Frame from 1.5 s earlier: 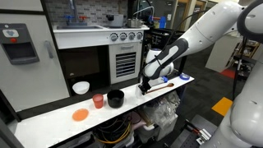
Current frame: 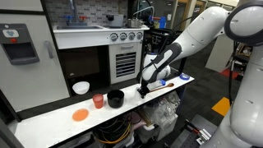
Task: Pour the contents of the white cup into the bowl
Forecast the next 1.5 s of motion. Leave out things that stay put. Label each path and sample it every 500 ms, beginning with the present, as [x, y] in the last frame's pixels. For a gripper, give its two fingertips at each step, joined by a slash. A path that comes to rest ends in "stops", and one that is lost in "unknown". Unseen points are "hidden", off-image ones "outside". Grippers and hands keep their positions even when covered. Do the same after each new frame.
gripper: [143, 97]/[142, 98] [145, 96]/[140, 98] [147, 87]/[138, 91] [144, 73]/[134, 77]

